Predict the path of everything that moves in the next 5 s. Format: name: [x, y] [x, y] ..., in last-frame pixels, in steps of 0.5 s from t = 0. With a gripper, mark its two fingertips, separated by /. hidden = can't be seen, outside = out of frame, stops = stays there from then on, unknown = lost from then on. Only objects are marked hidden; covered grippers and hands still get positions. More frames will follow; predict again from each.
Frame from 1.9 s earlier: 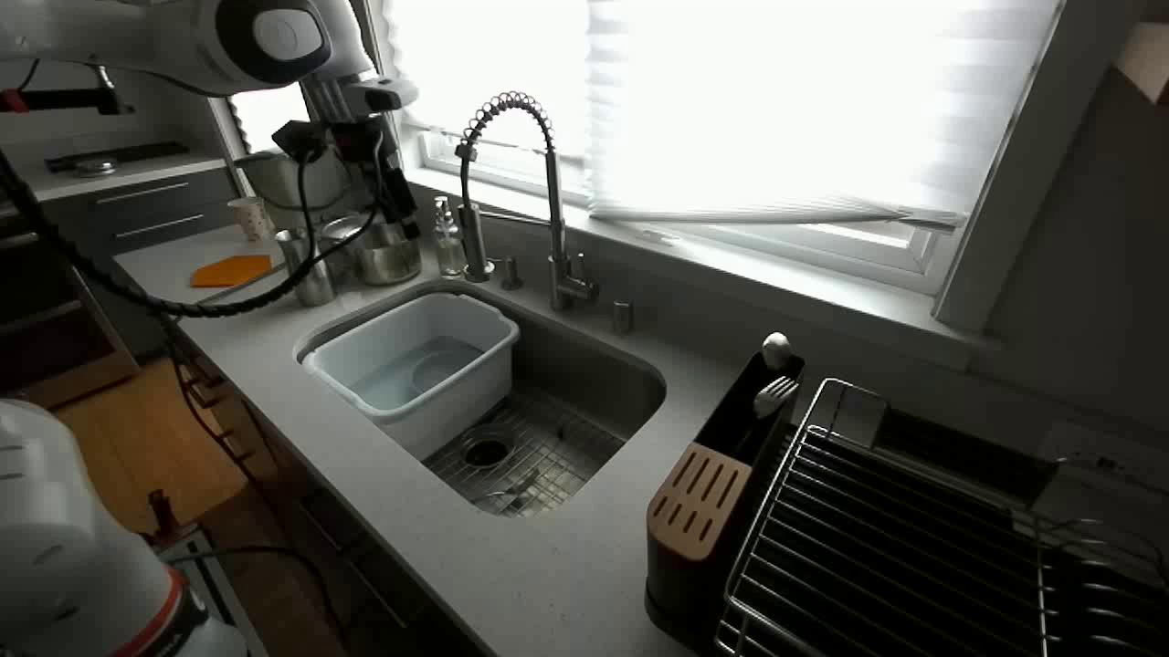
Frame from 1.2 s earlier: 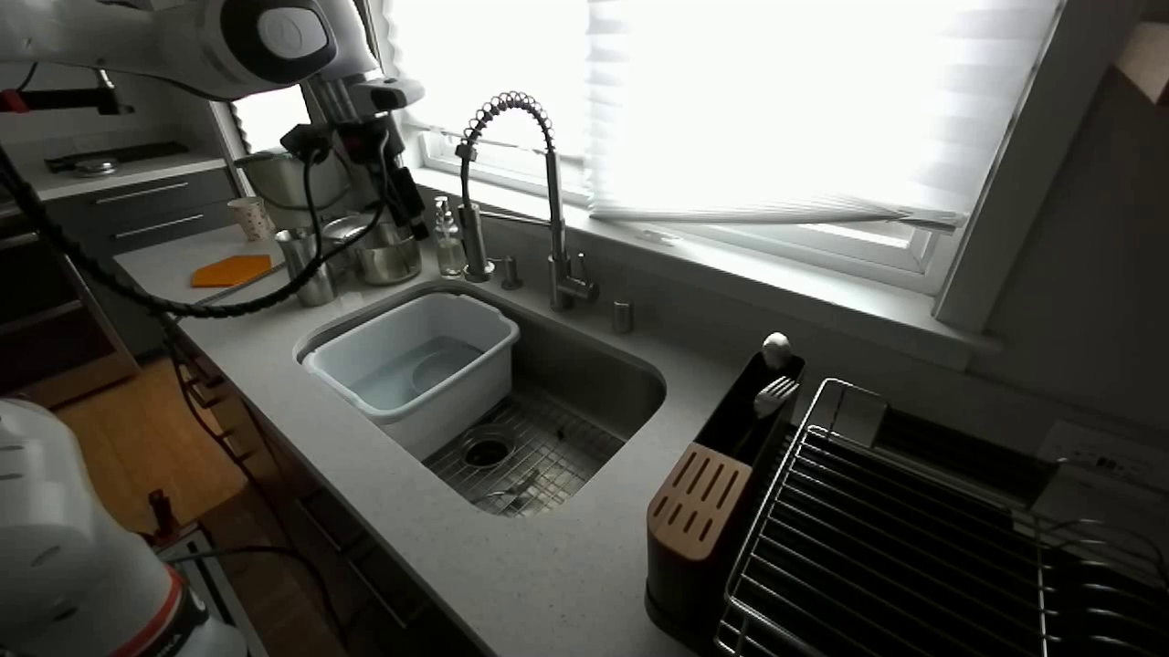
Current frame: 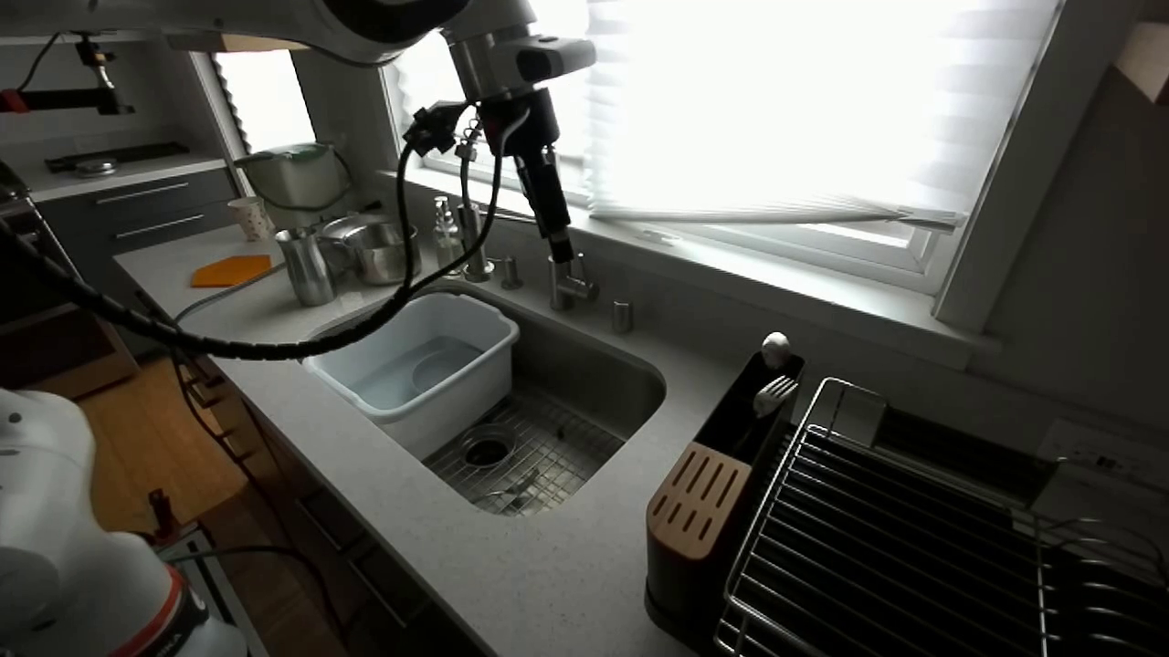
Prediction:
gripper: [568, 262]/[554, 240] [646, 298]/[649, 262] [683, 340]/[702, 299] [692, 342]/[712, 301] [748, 404]/[763, 362] [776, 420]/[775, 377] [774, 424]/[766, 380] [772, 422]/[762, 379] [772, 407]/[768, 391] [764, 393]/[764, 393] [790, 391]/[779, 372]

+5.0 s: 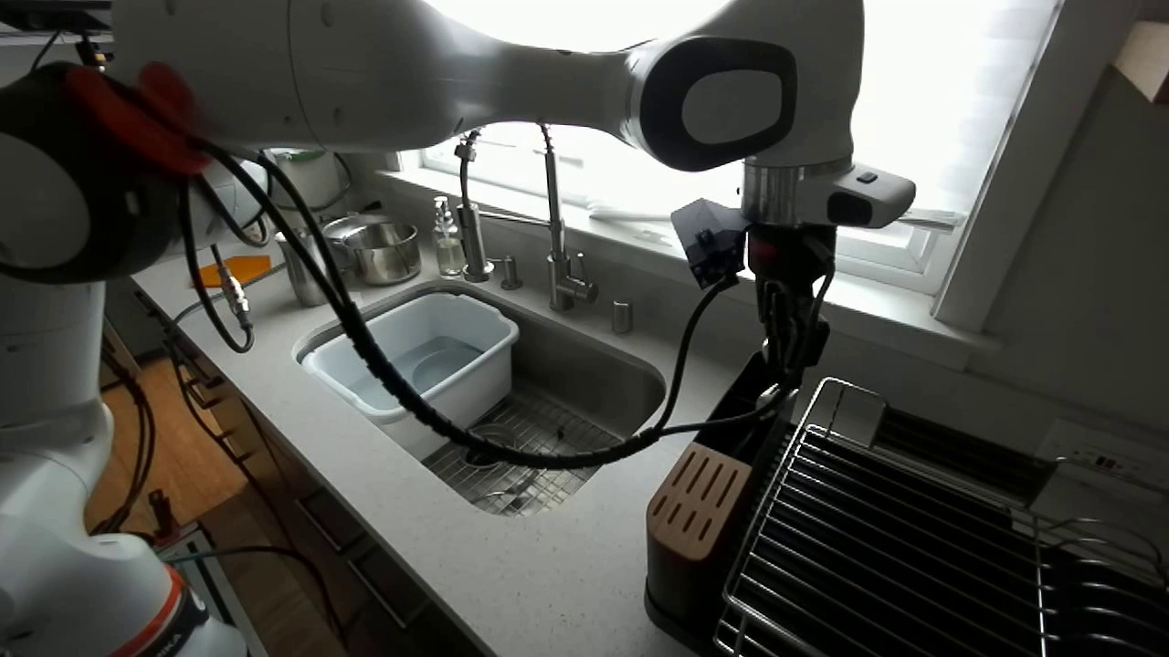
metal fork: [756, 425] [756, 425] [756, 425] [756, 425] [756, 425] [755, 428] [758, 416] [773, 366] [787, 316] [791, 314] [784, 342]
gripper: [790, 391]/[779, 372] [808, 409]/[772, 365] [806, 425]/[765, 377] [815, 420]/[770, 374] [816, 419]/[775, 383] [800, 413]/[784, 399] [807, 392]/[790, 380] [832, 318]/[813, 309] [847, 257]/[827, 250] [845, 258]/[827, 250] [837, 292]/[821, 284]

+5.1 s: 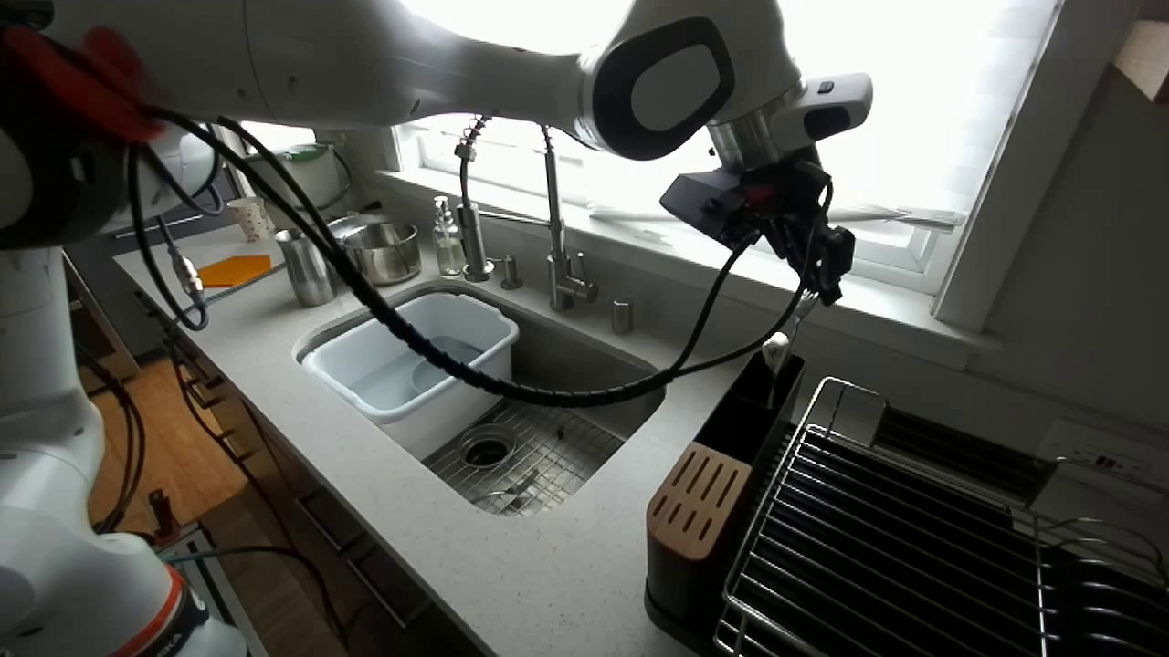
metal fork: [782, 350] [768, 375] [758, 394] [758, 393] [766, 386] stops
gripper: [834, 303]/[818, 295] [821, 329]/[807, 321] [807, 348]/[793, 339] [802, 344]/[788, 336] [791, 344]/[764, 329] [798, 340]/[754, 316] [768, 357]/[746, 324] [775, 354]/[756, 322] [800, 346]/[769, 324] [807, 349]/[787, 342] [815, 347]/[802, 345]

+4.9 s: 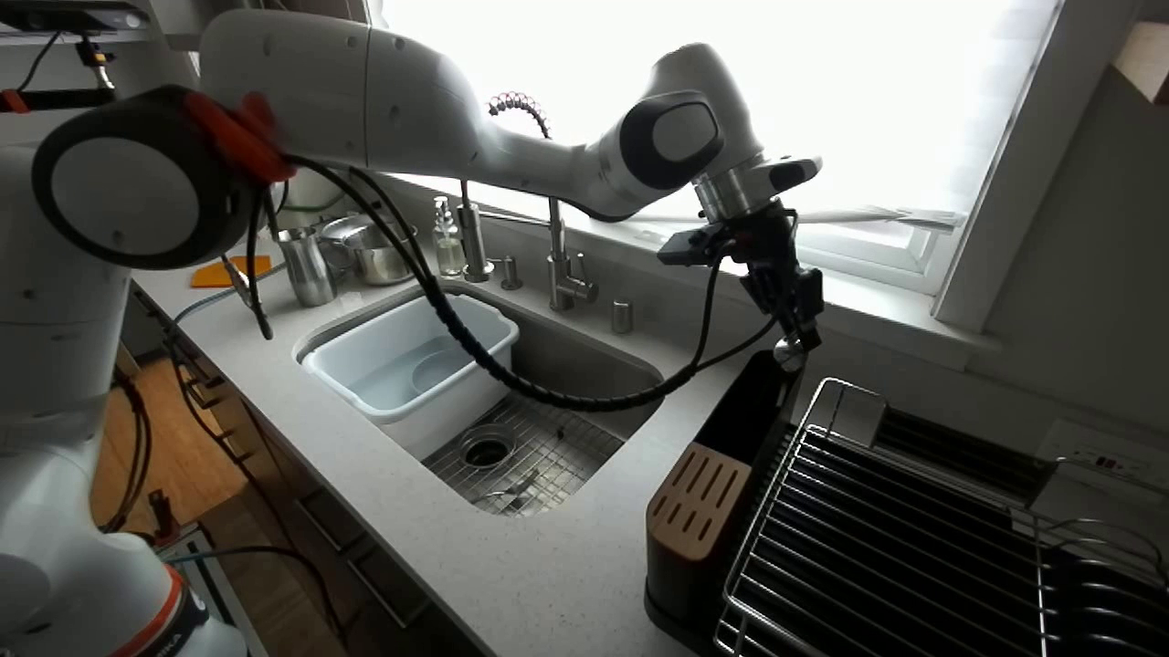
metal fork: [769, 389] [769, 386] [769, 378] [778, 352] [765, 409] [755, 433] stops
gripper: [815, 348]/[802, 345] [819, 346]/[806, 345] [816, 332]/[804, 330] [824, 308]/[813, 307] [834, 236]/[822, 237] [820, 289]/[802, 286] [799, 365]/[773, 338] [782, 408]/[758, 355] [774, 423]/[753, 360] [782, 429]/[759, 361] [761, 433]/[741, 364]

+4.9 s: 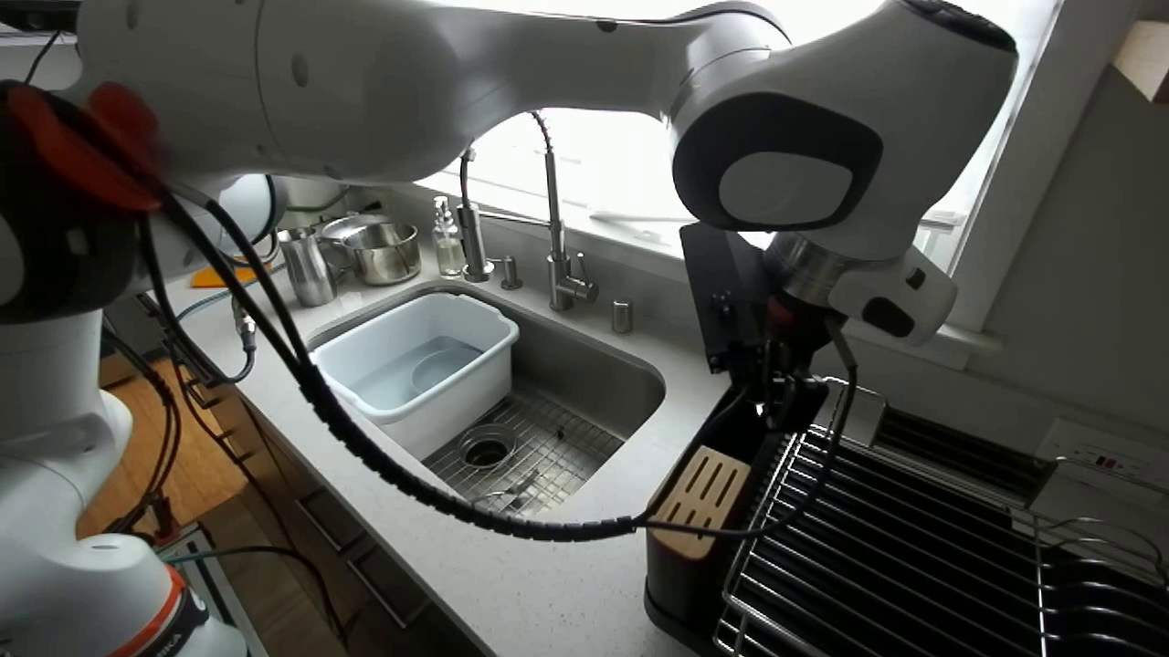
metal fork: [754, 434] [755, 423] [757, 411] [759, 400] [760, 391] [758, 380] [755, 369] [758, 357] [752, 342] [726, 320] [701, 298]
gripper: [763, 434]/[742, 365] [758, 416]/[739, 349] [774, 391]/[751, 327] [788, 383]/[762, 322] [792, 364]/[764, 308] [793, 351]/[765, 300] [783, 330]/[771, 310] [791, 308]/[790, 307] [800, 285]/[799, 284] [804, 209]/[803, 208] [750, 207]/[749, 206]

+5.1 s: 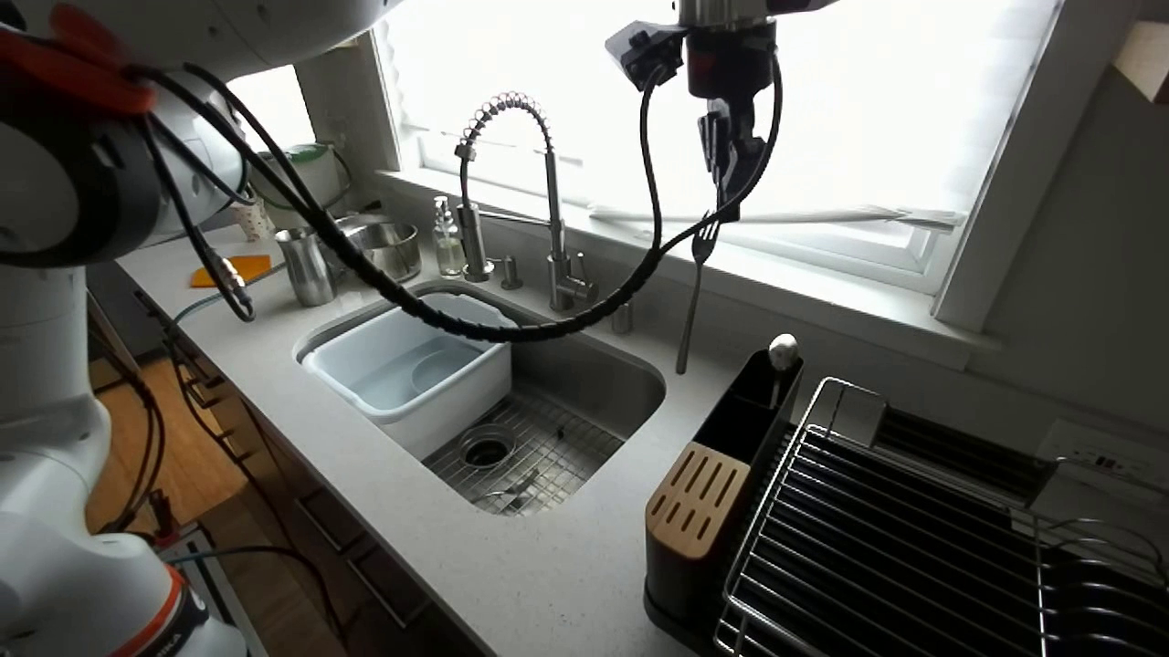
metal fork: [694, 292] [663, 357] [646, 410] [650, 443] [650, 467] [645, 475] [640, 483] stops
gripper: [730, 225]/[729, 224] [695, 301]/[695, 301] [684, 362]/[683, 361] [687, 399]/[687, 398] [692, 429]/[692, 428] [699, 425]/[694, 413] [702, 362]/[698, 340] [746, 301]/[747, 276] [775, 320]/[771, 292] [789, 337]/[782, 312] [787, 362]/[778, 342]

